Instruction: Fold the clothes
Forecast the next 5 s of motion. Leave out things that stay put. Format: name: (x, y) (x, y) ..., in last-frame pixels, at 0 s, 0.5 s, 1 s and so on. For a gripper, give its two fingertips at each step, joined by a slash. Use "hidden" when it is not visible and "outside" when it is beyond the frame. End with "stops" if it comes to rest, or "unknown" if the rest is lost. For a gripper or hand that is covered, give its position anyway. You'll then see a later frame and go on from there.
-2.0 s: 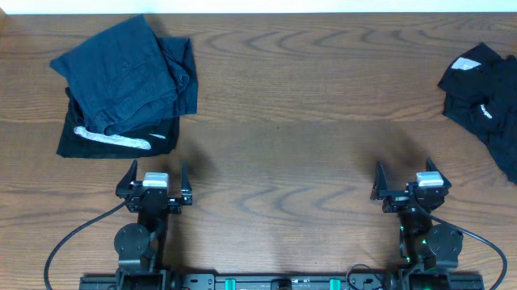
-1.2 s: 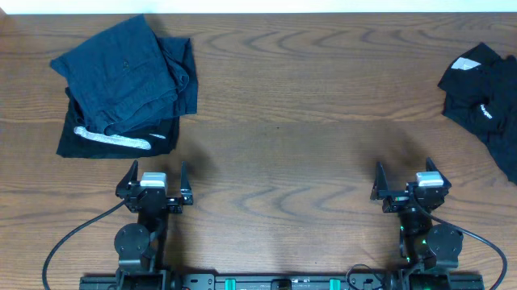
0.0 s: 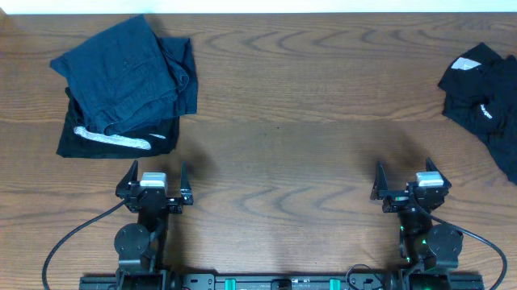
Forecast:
black shirt with white logo: (488, 101) (488, 101) (488, 101) (488, 101) (488, 101) (488, 101) (488, 101) (488, 101) (488, 101) (487, 101) (461, 112)
robot's right gripper: (380, 163)/(425, 159) (395, 152)/(445, 149) (421, 108)/(478, 108) (442, 65)/(494, 72) (451, 101)/(463, 104) (440, 112)/(457, 116) (439, 110)/(457, 115) (439, 112)/(457, 117) (449, 115)/(449, 115) (453, 89)/(453, 89) (439, 74)/(439, 74)

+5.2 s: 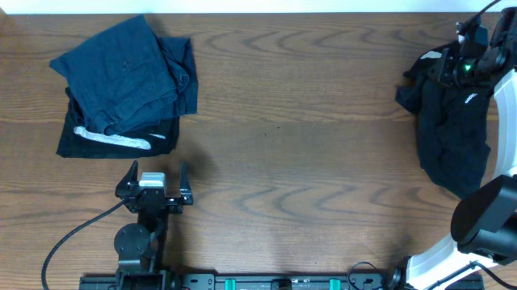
black shirt with white logo: (451, 117) (432, 115) (415, 111) (407, 109) (406, 111) (406, 111) (406, 111) (406, 111) (406, 111) (394, 106) (351, 112)
robot's right gripper: (430, 71)/(430, 71) (400, 71)/(400, 71) (345, 93)/(345, 93) (338, 94)/(354, 93) (371, 109)/(381, 109) (388, 114)/(400, 115) (381, 112)/(396, 113) (380, 123)/(393, 124) (391, 117)/(391, 117) (364, 66)/(364, 66) (258, 103)/(258, 103)

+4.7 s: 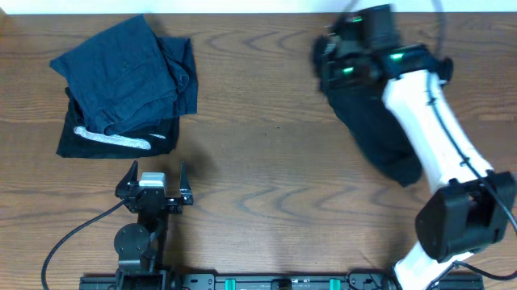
black shirt with white logo: (386, 103) (327, 118) (322, 119) (318, 121) (318, 121) (318, 121) (318, 121) (318, 121) (318, 121) (320, 119) (322, 116)
robot's left gripper: (137, 164)/(182, 166) (137, 164)/(182, 166) (137, 164)/(182, 166) (138, 163)/(183, 166) (172, 146)/(212, 164) (217, 110)/(250, 128) (223, 112)/(250, 128) (224, 120)/(238, 129) (229, 134)/(230, 134) (229, 109)/(230, 109) (242, 84)/(243, 84)
robot's right gripper: (314, 72)/(314, 72) (240, 134)/(241, 134) (220, 144)/(239, 129) (295, 89)/(321, 81) (352, 75)/(381, 74) (361, 75)/(390, 74) (363, 78)/(391, 77) (362, 86)/(390, 86) (366, 87)/(394, 86) (363, 100)/(388, 103) (341, 149)/(359, 153)

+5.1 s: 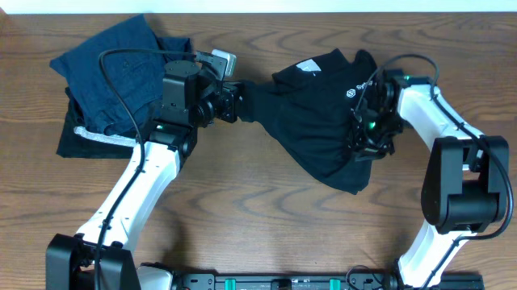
black shirt with white logo: (322, 115) (321, 109) (320, 101) (320, 101) (320, 101) (315, 100) (309, 97) (306, 99) stops
robot's left gripper: (243, 84)/(243, 85) (232, 89)/(233, 90) (232, 95)/(233, 95) (232, 95)/(233, 95) (232, 95)/(233, 96) (232, 98)/(233, 98) (233, 101)/(233, 101) (233, 101)/(233, 101) (229, 103)/(229, 103) stops
robot's right gripper: (344, 158)/(355, 160) (363, 129)/(367, 130) (371, 105)/(383, 108) (390, 128)/(403, 137) (380, 139)/(380, 139) (406, 100)/(406, 100) (332, 109)/(332, 109) (284, 152)/(299, 146) (311, 129)/(323, 127) (302, 137)/(314, 135) (300, 134)/(309, 133)

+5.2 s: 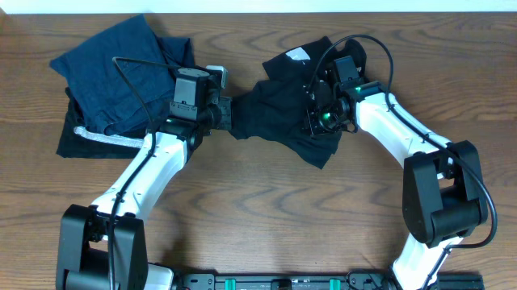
black shirt with white logo: (304, 101) (304, 101) (304, 101) (304, 101) (304, 101) (302, 101) (310, 95) (319, 89) (331, 98) (322, 128) (320, 151)
robot's left gripper: (229, 103)/(229, 103) (230, 110)/(231, 110) (221, 117)/(242, 120) (218, 120)/(241, 130) (217, 122)/(239, 132) (219, 126)/(234, 133) (229, 131)/(230, 132) (224, 58)/(225, 58) (212, 20)/(213, 21) (162, 79)/(163, 79) (164, 101)/(165, 101)
robot's right gripper: (301, 130)/(306, 129) (304, 130)/(304, 130) (305, 130)/(305, 130) (305, 130)/(305, 130) (305, 132)/(305, 132) (305, 132)/(305, 132) (309, 129)/(309, 129) (433, 85)/(433, 85) (511, 78)/(511, 78) outside outside

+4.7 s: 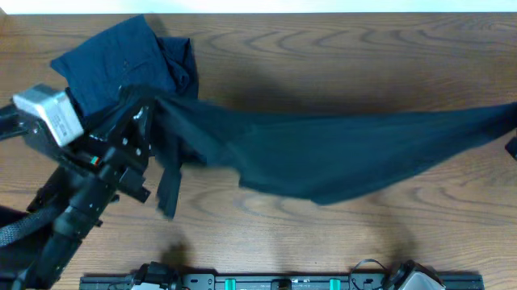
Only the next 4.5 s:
black shirt with white logo: (311, 150) (325, 151) (325, 144) (322, 142) stops
robot's left gripper: (148, 104)/(149, 105) (186, 75)/(187, 75) (227, 52)/(228, 51) (262, 54)/(263, 54) (266, 45)/(266, 45) (247, 34)/(262, 35) (235, 68)/(236, 68) (225, 94)/(226, 94) (233, 102)/(233, 102) (237, 104)/(237, 104)
robot's right gripper: outside outside (471, 86)/(471, 86) (446, 83)/(446, 83) (441, 76)/(445, 78) (435, 74)/(451, 80) (376, 62)/(376, 62) (281, 78)/(281, 78) (276, 88)/(276, 88) (279, 82)/(279, 82)

